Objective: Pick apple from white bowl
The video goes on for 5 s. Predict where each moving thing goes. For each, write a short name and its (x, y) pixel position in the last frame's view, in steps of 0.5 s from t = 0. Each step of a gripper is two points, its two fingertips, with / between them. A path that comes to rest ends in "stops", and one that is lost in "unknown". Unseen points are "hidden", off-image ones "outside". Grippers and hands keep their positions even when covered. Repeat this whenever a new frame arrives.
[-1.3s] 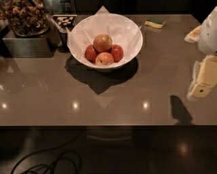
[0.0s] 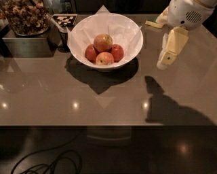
robot gripper: (161, 67)/(157, 21) (151, 61)/(147, 18) (141, 54)/(137, 14) (128, 47)/(124, 8) (119, 39)/(116, 6) (118, 38)/(115, 8) (113, 39)/(110, 11) (107, 41)/(102, 14) (105, 43)/(102, 17) (105, 45)/(102, 20) (104, 46)/(102, 23)

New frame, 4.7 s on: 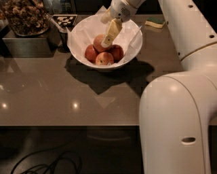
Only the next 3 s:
red-yellow apple: (103, 43) (103, 43) (103, 43) (103, 43) (102, 41) (105, 36) (107, 30)
red apple: (93, 53) (93, 53) (93, 53) (92, 53) (92, 52) (95, 51) (97, 50)
robot gripper: (104, 45)/(102, 21) (103, 47)/(102, 24) (102, 49)/(101, 27) (100, 50)/(101, 30) (100, 50)/(102, 33) (103, 45)/(104, 27) (106, 41)/(107, 20)

